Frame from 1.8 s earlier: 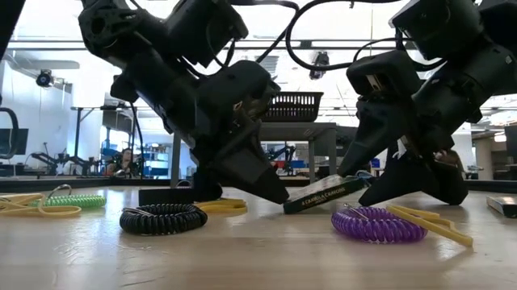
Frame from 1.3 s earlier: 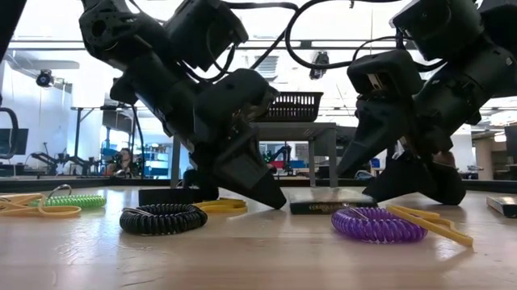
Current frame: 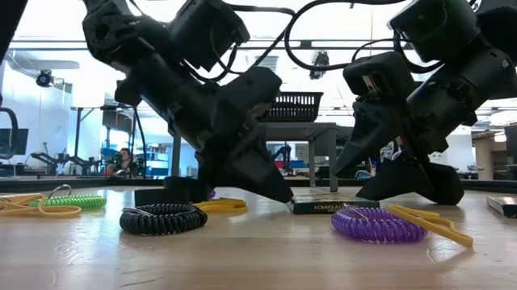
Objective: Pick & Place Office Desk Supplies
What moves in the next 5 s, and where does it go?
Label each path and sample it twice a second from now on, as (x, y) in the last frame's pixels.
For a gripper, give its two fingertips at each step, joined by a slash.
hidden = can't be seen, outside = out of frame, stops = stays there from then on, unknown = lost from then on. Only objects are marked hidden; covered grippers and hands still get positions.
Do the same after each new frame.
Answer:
yellow and green crayon box: (333, 204) (333, 203) (333, 203) (333, 202) (325, 205) (323, 205) (331, 201) (334, 186) (316, 125) (292, 60) (272, 26)
robot's left gripper: (287, 207)/(287, 207) (284, 211)/(284, 211) (285, 210)/(285, 210) (286, 209)/(286, 209) (290, 206)/(290, 205) (285, 190)/(285, 190) (271, 203)/(271, 203) (281, 203)/(281, 203) (265, 121)/(265, 121) (224, 59)/(225, 56) (220, 39)/(220, 35)
robot's right gripper: (333, 189)/(353, 214) (327, 161)/(345, 189) (334, 162)/(353, 190) (330, 164)/(349, 193) (338, 164)/(358, 191) (335, 144)/(351, 174) (352, 184)/(367, 206) (360, 192)/(364, 199) (336, 129)/(336, 130) (318, 57)/(318, 58) (282, 11)/(282, 11)

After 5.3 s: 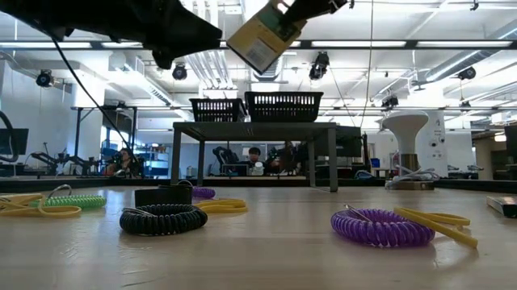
yellow and green crayon box: (266, 35) (263, 44) (262, 52) (261, 59) (258, 65) (252, 64) (261, 47) (268, 38) (271, 33) (272, 39) (287, 54)
robot's left gripper: (221, 43)/(223, 34) (235, 61)/(242, 44) (254, 56)/(256, 52) (253, 57)/(255, 56) (243, 74)/(243, 77) (236, 67)/(235, 72) (248, 47)/(247, 52) (253, 38)/(252, 42) (253, 37)/(252, 42) (255, 32)/(254, 45) (247, 69)/(241, 84)
robot's right gripper: (282, 24)/(282, 24) (278, 33)/(278, 33) (279, 27)/(279, 27) (299, 28)/(299, 32) (322, 59)/(325, 84) (303, 35)/(307, 74) (297, 31)/(298, 63) (285, 16)/(285, 46) (279, 27)/(280, 46) (280, 38)/(280, 41) (296, 62)/(297, 66)

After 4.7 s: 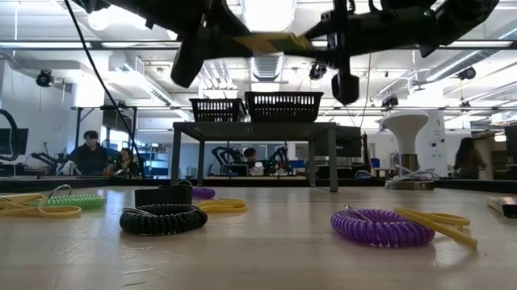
yellow and green crayon box: (272, 43) (297, 60) (306, 35) (292, 68) (281, 95) (280, 103) (279, 108) stops
robot's left gripper: (254, 39)/(252, 54) (243, 74)/(238, 87) (243, 81)/(241, 79) (243, 79)/(243, 76) (242, 82)/(242, 79) (242, 84)/(242, 80) (242, 84)/(243, 80) (244, 81)/(245, 76) (245, 82)/(247, 73) (226, 73)/(222, 57) (238, 102)/(238, 85)
robot's right gripper: (283, 52)/(284, 56) (310, 51)/(310, 54) (308, 24)/(308, 25) (282, 76)/(282, 76) (276, 82)/(276, 84) (277, 88)/(278, 90) (280, 95)/(283, 99) (290, 15)/(291, 22) (353, 49)/(349, 59) (444, 145)/(408, 155) (452, 236)/(427, 233)

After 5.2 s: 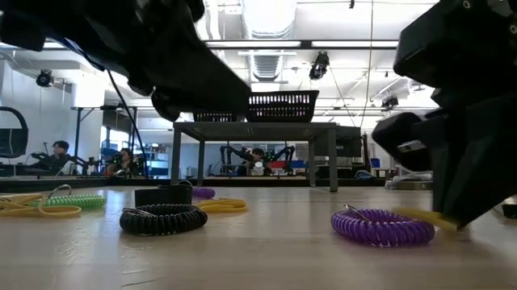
robot's left gripper: (246, 111)/(249, 98) (259, 126)/(264, 125) (261, 128)/(265, 127) (252, 129)/(255, 124) (235, 141)/(237, 135) (235, 140)/(237, 135) (235, 140)/(237, 135) (240, 133)/(242, 128) (251, 116)/(253, 110) (240, 125)/(239, 121) (160, 180)/(157, 182)
robot's right gripper: (455, 228)/(453, 228) (341, 54)/(341, 54) outside (267, 12)/(267, 12) (267, 79)/(267, 79) (288, 100)/(288, 100) (282, 60)/(285, 62) (298, 17)/(297, 20) (329, 45)/(324, 54) (382, 136)/(352, 159) (356, 155)/(326, 171)

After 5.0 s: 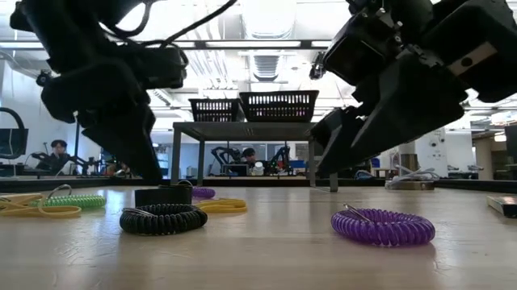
green coil keychain: (68, 201) (68, 201) (65, 201) (136, 114) hidden hidden hidden hidden hidden hidden hidden
robot's left gripper: (160, 180)/(157, 182) (99, 195)/(92, 195) (88, 211)/(86, 211) (138, 128)/(137, 126) (230, 54)/(230, 53) (219, 106)/(220, 106) (215, 122)/(218, 120) (217, 120)/(221, 118) (222, 109)/(226, 106) (221, 94)/(224, 91) (165, 96)/(166, 96)
robot's right gripper: (356, 155)/(326, 171) (343, 161)/(318, 174) (342, 160)/(318, 173) (332, 160)/(311, 172) (274, 105)/(268, 122) (264, 115)/(264, 125) (257, 115)/(260, 124) stops

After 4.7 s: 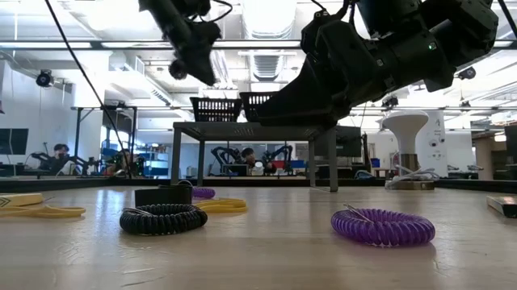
yellow and green crayon box: (507, 206) (507, 206) (507, 206) (507, 206) (507, 206) (507, 206) (505, 207) (502, 208) (498, 209) (450, 210) (414, 210)
robot's left gripper: (210, 87)/(212, 85) (173, 109)/(173, 109) (197, 109)/(197, 109) (202, 101)/(203, 101) (203, 66)/(203, 66) (206, 62)/(206, 62) (257, 90)/(257, 90) (386, 54)/(387, 53) (419, 71)/(420, 70) (348, 44)/(348, 43) (333, 105)/(333, 105)
robot's right gripper: (257, 115)/(260, 124) (257, 115)/(260, 124) (257, 115)/(260, 124) (255, 109)/(258, 119) (246, 64)/(253, 76) (281, 74)/(275, 96) (484, 109)/(456, 132) outside outside (402, 162)/(410, 178) (422, 80)/(421, 101)

